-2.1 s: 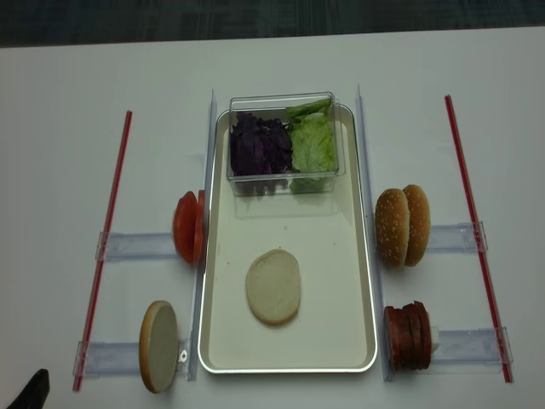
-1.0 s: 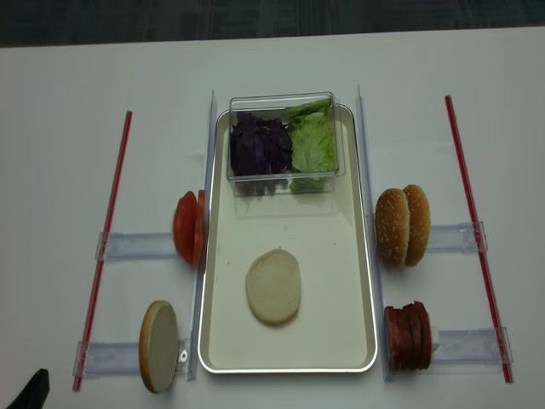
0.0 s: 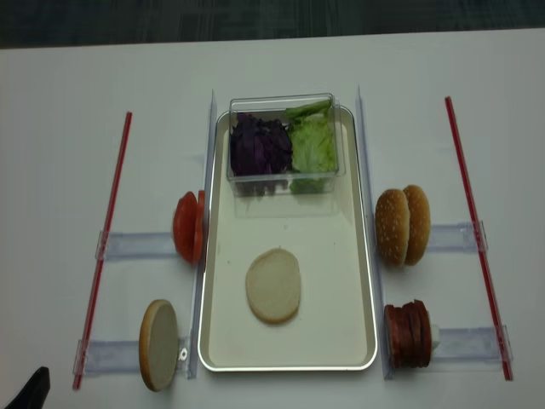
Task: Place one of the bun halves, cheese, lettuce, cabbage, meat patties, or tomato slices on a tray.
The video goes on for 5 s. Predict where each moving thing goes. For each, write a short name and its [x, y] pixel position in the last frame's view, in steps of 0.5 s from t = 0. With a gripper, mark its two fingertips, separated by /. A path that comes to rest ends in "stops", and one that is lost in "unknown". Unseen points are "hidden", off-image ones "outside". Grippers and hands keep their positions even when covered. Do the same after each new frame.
left gripper: [42, 367]/[48, 369] [40, 367]/[46, 369] [38, 367]/[44, 369] [37, 366]/[43, 367] [37, 366]/[43, 367] [36, 365]/[42, 367] [35, 364]/[41, 366] [34, 364]/[40, 365] stops
right gripper: outside outside outside [510, 200]/[533, 228] [479, 144]/[504, 141] [450, 115]/[478, 109] [422, 86]/[451, 77] [391, 66]/[422, 54] [350, 80]/[382, 69] [310, 95]/[342, 84] [299, 123]/[331, 116]

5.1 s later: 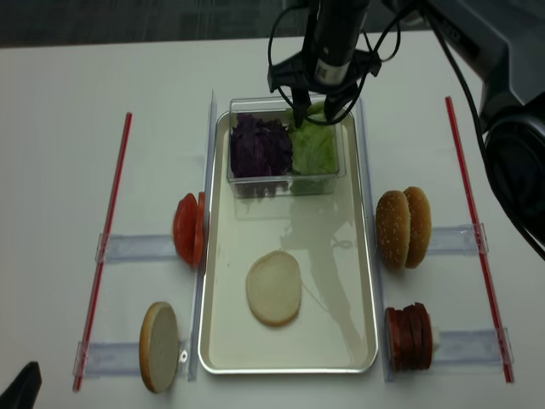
green lettuce leaf: [313, 147] [313, 147] [313, 147] [313, 149] [314, 149] [314, 148] [314, 148] [314, 136] [313, 116] [312, 114] [309, 124]
right gripper: [298, 128]/[330, 122] [296, 147]/[326, 142] [299, 159]/[328, 154] [302, 162]/[327, 158] [306, 163]/[324, 159] [310, 162]/[321, 160] [313, 161]/[319, 160] [315, 146]/[319, 145] [315, 125]/[318, 124] [312, 121]/[316, 120] [309, 129]/[312, 128]

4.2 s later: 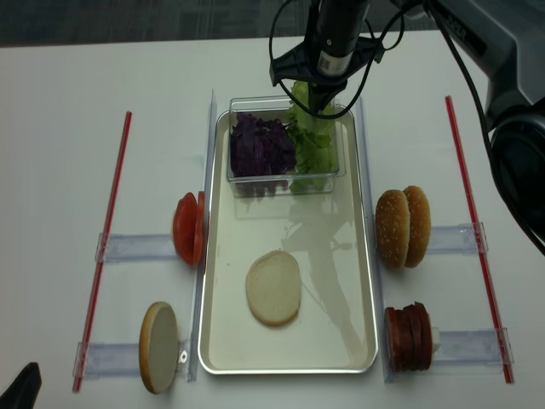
green lettuce leaf: [313, 107] [311, 118] [309, 128] [307, 147] [291, 217] [286, 251] [280, 268] [275, 283] [276, 289] stops
right gripper: [314, 117]/[318, 116] [311, 124]/[314, 123] [308, 132]/[311, 130] [306, 148]/[310, 147] [289, 216]/[292, 214] [284, 250]/[287, 249] [277, 267]/[281, 266] [272, 282]/[276, 280] [273, 291]/[277, 290] [271, 297]/[280, 291] [260, 306]/[294, 281]

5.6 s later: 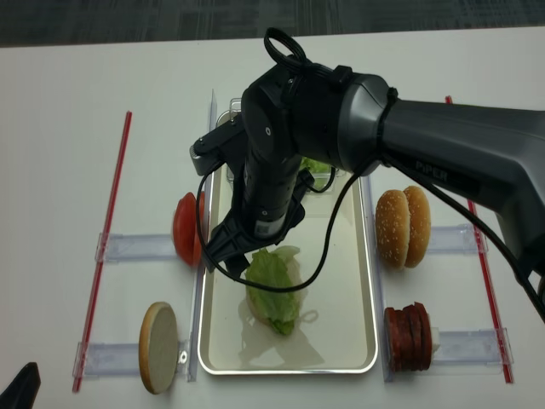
right gripper: [236, 279]/[279, 245] [233, 266]/[277, 232] [248, 234]/[292, 204] [260, 216]/[302, 190] [275, 193]/[318, 175] [319, 150]/[364, 138] [379, 101]/[426, 94] [455, 102]/[507, 101] [493, 68]/[539, 69] [521, 116]/[543, 117] outside

